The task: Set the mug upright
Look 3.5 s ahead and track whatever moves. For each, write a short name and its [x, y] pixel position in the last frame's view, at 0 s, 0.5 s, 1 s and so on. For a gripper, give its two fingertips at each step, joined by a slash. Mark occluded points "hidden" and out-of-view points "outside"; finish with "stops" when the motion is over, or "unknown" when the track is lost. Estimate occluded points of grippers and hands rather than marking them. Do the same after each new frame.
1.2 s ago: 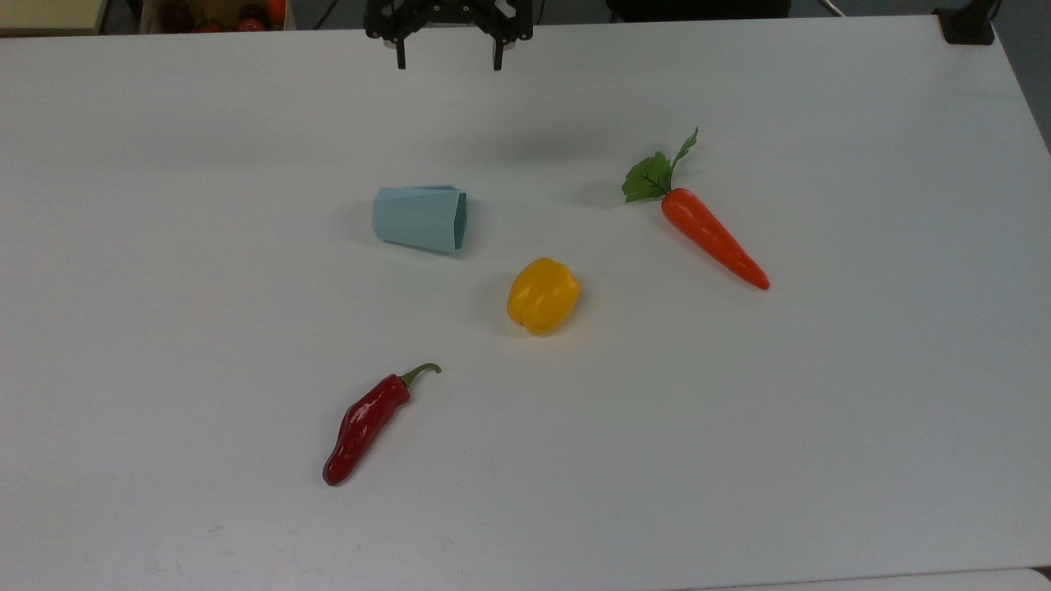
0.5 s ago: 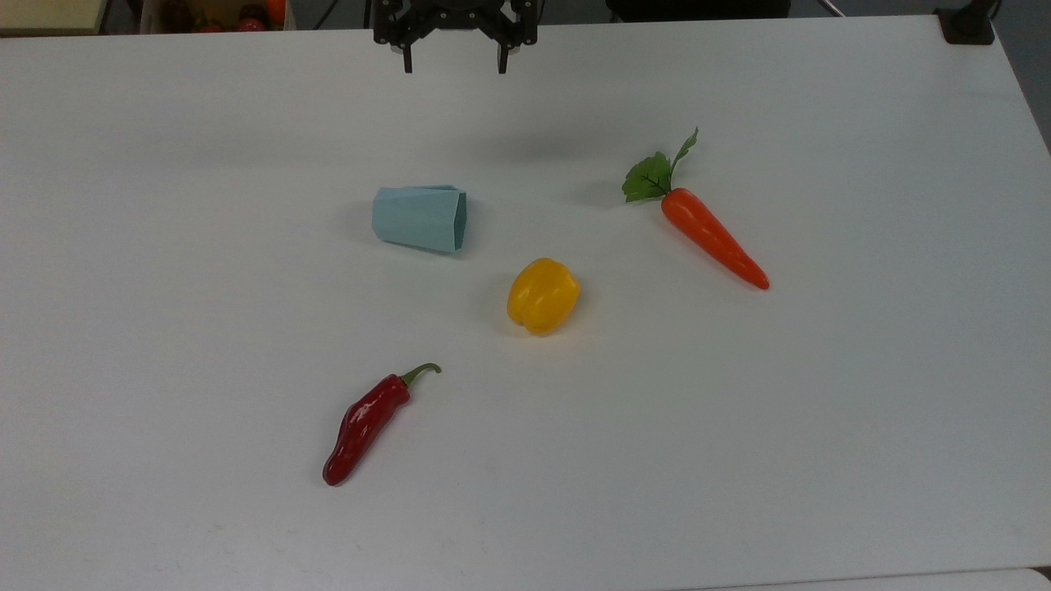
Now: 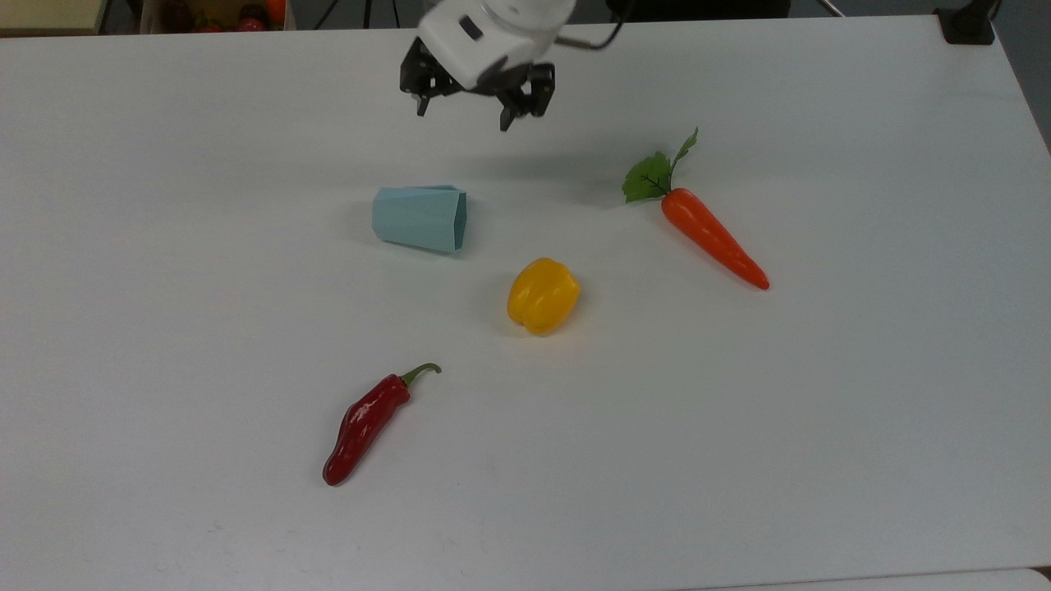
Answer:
light blue faceted mug: [420, 218] [420, 218] [420, 218] [416, 203] [408, 177] [448, 162] [502, 205] [501, 213]
gripper: [425, 108]/[500, 122] [431, 150]/[492, 179] [418, 178]/[469, 214] [405, 185]/[432, 208] [385, 165]/[389, 168] [429, 158]/[434, 160] [468, 203]/[475, 204] [458, 201]/[486, 204]

